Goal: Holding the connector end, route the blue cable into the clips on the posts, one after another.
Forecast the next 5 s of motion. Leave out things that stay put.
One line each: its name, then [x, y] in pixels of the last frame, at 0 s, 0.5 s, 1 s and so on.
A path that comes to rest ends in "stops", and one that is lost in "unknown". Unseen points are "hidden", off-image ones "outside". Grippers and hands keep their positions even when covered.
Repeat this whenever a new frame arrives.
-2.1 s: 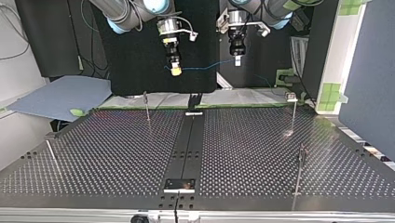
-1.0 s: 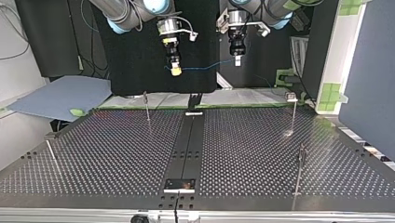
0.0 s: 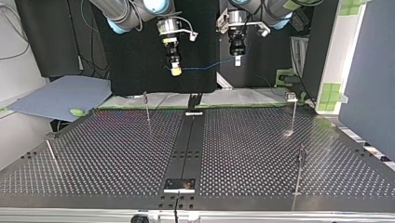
blue cable: [213, 65] [213, 65] [213, 65] [213, 65] [213, 65] [215, 62] [215, 61] [214, 60] [215, 61] [221, 71] [228, 88]
robot's left gripper: [238, 64] [238, 64] [238, 64] [238, 64] [238, 64] [239, 60] [239, 60] [239, 60] [240, 61] [245, 64] [250, 71]
robot's right gripper: [177, 71] [177, 71] [177, 71] [177, 71] [177, 71] [177, 71] [176, 71] [173, 65] [172, 62] [177, 74] [185, 90]

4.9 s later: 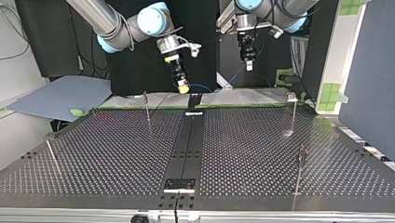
blue cable: [226, 85] [235, 98] [243, 99] [251, 101] [259, 107] [265, 115] [276, 123] [283, 136] [287, 145] [288, 148] [293, 145]
robot's left gripper: [250, 69] [259, 84] [276, 99] [285, 107] [295, 112] [301, 120] [315, 132] [323, 139] [326, 147] [325, 154] [331, 154]
robot's right gripper: [184, 87] [186, 98] [187, 100] [198, 103] [210, 109] [221, 116] [232, 120] [233, 138] [238, 151] [239, 148] [241, 143]

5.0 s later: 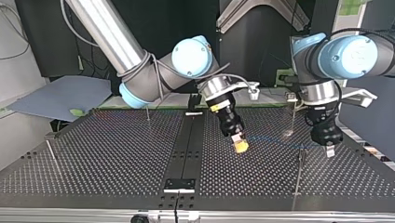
blue cable: [293, 145] [291, 145] [291, 146] [289, 154] [288, 155] [287, 154] [287, 154] [287, 155] [287, 156] [289, 158] [292, 159]
robot's left gripper: [331, 154] [330, 157] [330, 162] [326, 166] [328, 171] [329, 178] [323, 175] [324, 173] [325, 178] [325, 166] [312, 140]
robot's right gripper: [241, 143] [237, 145] [234, 146] [231, 148] [225, 154] [222, 157] [219, 161] stops

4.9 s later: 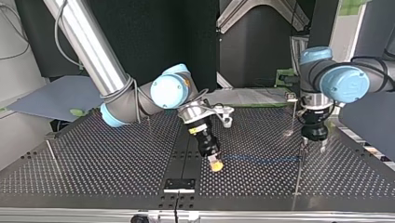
robot's left gripper: [315, 145] [312, 132] [316, 128] [313, 130] [307, 132] [311, 134] [309, 138] [311, 138] [310, 138] [303, 138] [289, 139]

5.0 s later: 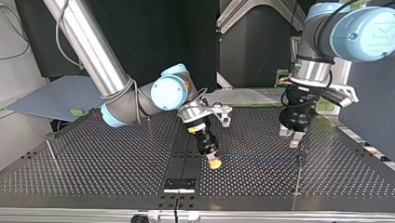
robot's left gripper: [289, 139] [279, 149] [273, 155] [271, 164] [273, 168] [277, 172] [280, 173] [280, 172] [280, 170] [279, 170] [271, 167]

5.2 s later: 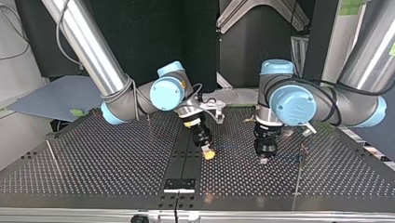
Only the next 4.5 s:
blue cable: [291, 155] [289, 152] [287, 150] [287, 149] [286, 147] [284, 147] [283, 146] [280, 146] [276, 144] [272, 140]
robot's left gripper: [264, 161] [251, 152] [242, 145] [234, 140] [227, 127] [219, 113] [215, 109] [210, 104] [200, 96] [194, 92]
robot's right gripper: [209, 150] [202, 142] [194, 135] [188, 131] [186, 128] [185, 122] [184, 112] [178, 107] [175, 100] [169, 91]

